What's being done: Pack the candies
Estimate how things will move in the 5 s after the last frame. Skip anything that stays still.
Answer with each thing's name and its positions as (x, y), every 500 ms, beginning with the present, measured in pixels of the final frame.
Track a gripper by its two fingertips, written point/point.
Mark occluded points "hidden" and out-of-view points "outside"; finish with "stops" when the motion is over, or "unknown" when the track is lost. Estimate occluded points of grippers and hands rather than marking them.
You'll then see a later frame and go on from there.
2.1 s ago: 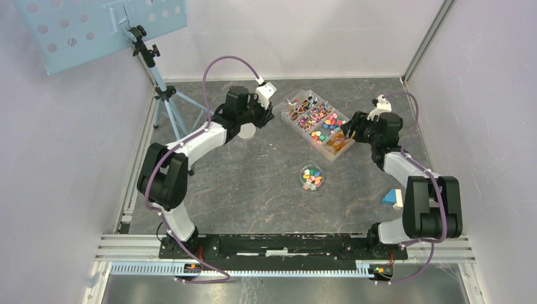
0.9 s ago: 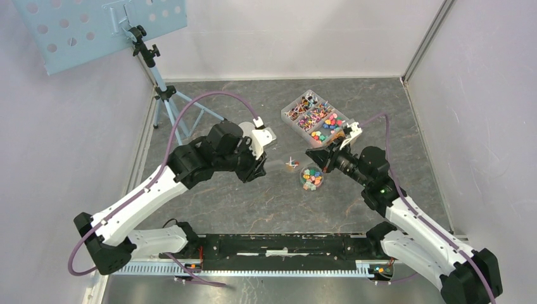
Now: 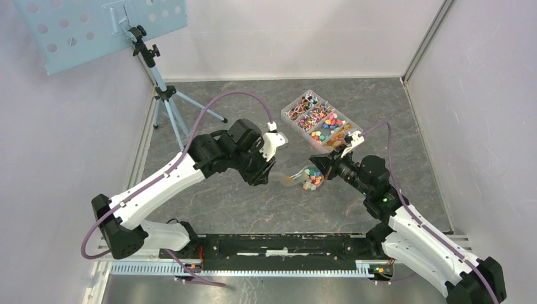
clear plastic scoop: (287, 177) (290, 176) (287, 175) (285, 163) (283, 117) (289, 105) (293, 105) stops
orange and red lollipops: (294, 176) (310, 176) stops
robot's left gripper: (264, 176)/(267, 181) (268, 178)/(271, 183) (268, 175)/(272, 180) (264, 167)/(268, 172) (262, 123)/(267, 127) (271, 105)/(275, 109) (273, 111)/(277, 114) (276, 111)/(280, 114) (277, 111)/(281, 115) (280, 109)/(283, 112) (278, 116)/(281, 119)
robot's right gripper: (311, 157)/(311, 157) (313, 156)/(313, 156) (314, 157)/(314, 157) (315, 156)/(324, 152) (315, 156)/(336, 148) (318, 155)/(340, 149) (326, 134)/(349, 133) (348, 143)/(359, 147) (346, 143)/(350, 144) stops

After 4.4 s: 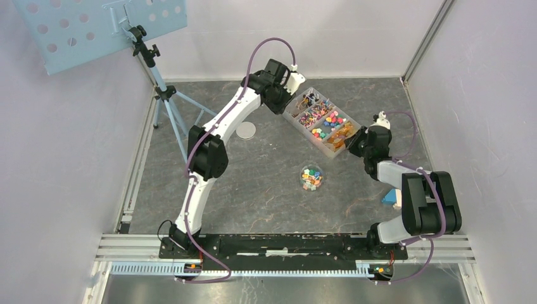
clear compartment candy tray: (322, 123) (321, 123) (320, 123) (317, 125) (316, 125) (316, 125) (316, 125) (315, 125) stops
mixed-color lollipops: (310, 99) (308, 99) (307, 98) (303, 100) (302, 101) (302, 101) (302, 101) (301, 101) stops
robot's left gripper: (280, 108)/(283, 112) (278, 116)/(281, 120) (277, 113)/(280, 117) (273, 114)/(277, 118) (270, 112)/(273, 116) (273, 113)/(276, 117) (268, 119)/(272, 122) (267, 117)/(271, 121) (270, 118)/(274, 122) (267, 125)/(270, 129) (265, 127)/(268, 131)

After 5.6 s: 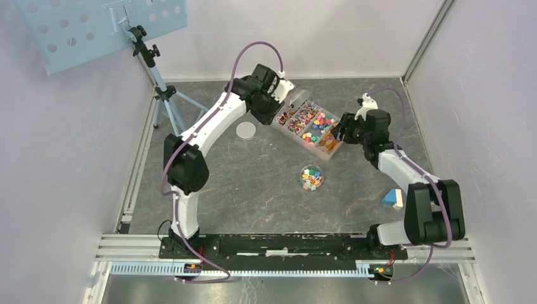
clear plastic scoop: (290, 102) (298, 140) (292, 158) (290, 169) (290, 175) (291, 175) (291, 175) (292, 172) (296, 170) (294, 169) (285, 166)
dark lollipop: (291, 105) (305, 138) (295, 159) (294, 167) (299, 173) (302, 175) hidden hidden hidden hidden hidden
robot's left gripper: (266, 119)/(270, 123) (272, 152)/(276, 156) (265, 176)/(268, 181) (264, 178)/(268, 182) (268, 176)/(272, 181) (272, 175)/(275, 179) (275, 172)/(279, 176) (276, 169)/(279, 173) (278, 167)/(281, 172) (274, 164)/(278, 169) (268, 158)/(272, 163)
robot's right gripper: (333, 130)/(344, 131) (328, 139)/(331, 138) (318, 152)/(318, 152) (307, 163)/(307, 163) (307, 172)/(307, 172) (307, 175)/(307, 175) (308, 175)/(308, 175) (300, 165)/(311, 149) (285, 181)/(290, 162) (280, 164)/(280, 163) (270, 161)/(271, 159)

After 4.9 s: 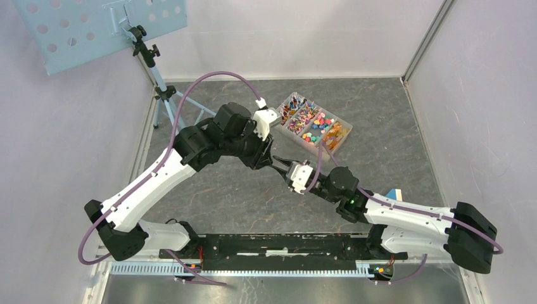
clear plastic scoop: (285, 166) (285, 166) (284, 165) (277, 153) (280, 123) (284, 113) (287, 107) stops
robot's left gripper: (268, 158)/(272, 163) (268, 158)/(273, 163) (268, 158)/(273, 163) (264, 145)/(269, 148) (267, 114)/(272, 118) (272, 103)/(277, 107) (274, 103)/(278, 107) (274, 106)/(278, 110) (275, 105)/(279, 109) (273, 108)/(277, 112) (269, 113)/(273, 116)
robot's right gripper: (270, 161)/(271, 159) (270, 161)/(271, 158) (270, 161)/(272, 158) (281, 170)/(297, 148) (324, 138)/(349, 135) (338, 138)/(353, 143) (336, 144)/(343, 147) (336, 143)/(339, 144) stops

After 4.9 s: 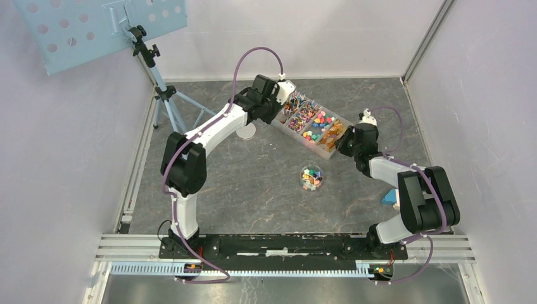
clear plastic scoop: (289, 106) (289, 106) (289, 105) (287, 107) (285, 108) (283, 109) (283, 110) (281, 112) (279, 113) (276, 111) (275, 109)
robot's left gripper: (269, 113)/(273, 117) (270, 112)/(274, 116) (271, 111)/(275, 115) (268, 117)/(272, 120) (264, 121)/(268, 125) (263, 123)/(267, 127) (262, 125)/(266, 129) (261, 127)/(265, 130) (259, 129)/(263, 132) (258, 126)/(262, 130) (255, 125)/(259, 129)

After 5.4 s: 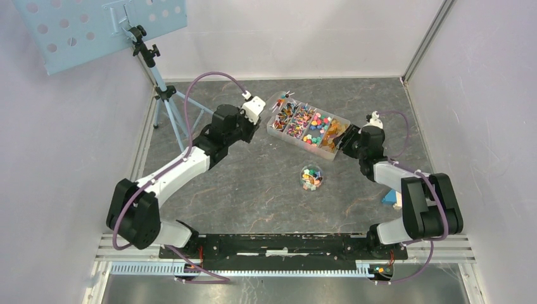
clear plastic scoop: (274, 107) (270, 104) (271, 122) (278, 153) (285, 176) (291, 181) (294, 178) (290, 171) (278, 161) hidden hidden
mixed-color lollipops: (281, 101) (271, 105) (275, 122) (283, 154) (290, 178) (296, 184) (306, 182) (312, 180) stops
robot's left gripper: (253, 121)/(258, 125) (251, 118)/(256, 122) (251, 130)/(256, 134) (256, 163)/(259, 169) (261, 180)/(263, 186) (266, 185)/(269, 190) (270, 180)/(273, 186) (269, 176)/(272, 182) (260, 163)/(265, 168) (220, 161)/(226, 162) (217, 169)/(223, 169)
robot's right gripper: (335, 140)/(345, 144) (333, 138)/(350, 144) (340, 139)/(361, 140) (350, 138)/(374, 139) (352, 139)/(376, 140) (353, 139)/(378, 140) (354, 139)/(378, 140) (354, 139)/(378, 140) (352, 141)/(376, 141) stops

